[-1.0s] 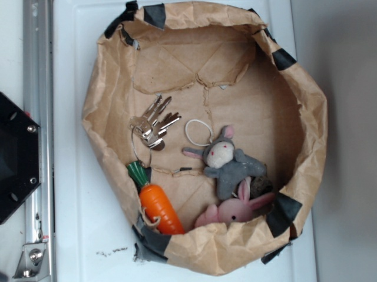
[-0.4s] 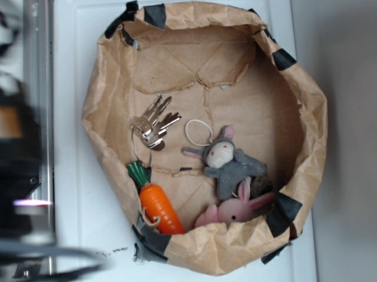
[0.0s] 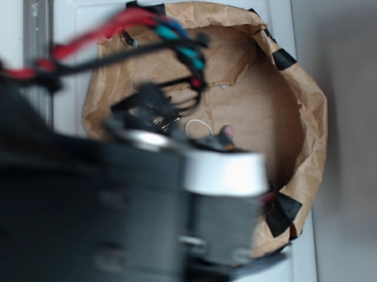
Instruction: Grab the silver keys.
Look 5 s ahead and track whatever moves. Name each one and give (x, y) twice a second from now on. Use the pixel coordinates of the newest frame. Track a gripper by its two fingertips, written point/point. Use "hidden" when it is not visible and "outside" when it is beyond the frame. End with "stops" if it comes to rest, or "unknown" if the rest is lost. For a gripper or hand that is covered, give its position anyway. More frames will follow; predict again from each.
robot's right gripper: (148, 151)/(185, 221) (152, 118)/(217, 150) (132, 93)/(195, 99) (138, 91)/(200, 97) (139, 91)/(200, 97) (157, 110)/(213, 121) (129, 102)/(182, 119) (118, 102)/(170, 122) (118, 103)/(170, 122) (119, 103)/(170, 122) (111, 117)/(159, 140)

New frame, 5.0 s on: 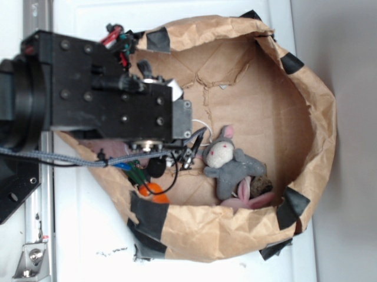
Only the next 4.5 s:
silver keys: hidden hidden hidden hidden hidden hidden hidden (152, 125) (177, 128) hidden
robot's right gripper: (111, 117)/(159, 140) (111, 124)/(159, 147) (119, 129)/(164, 152) (116, 127)/(159, 152) (120, 129)/(157, 150) (123, 131)/(139, 141) (128, 129)/(140, 135) (136, 117)/(149, 123) (154, 127)/(171, 132) (151, 128)/(168, 133)

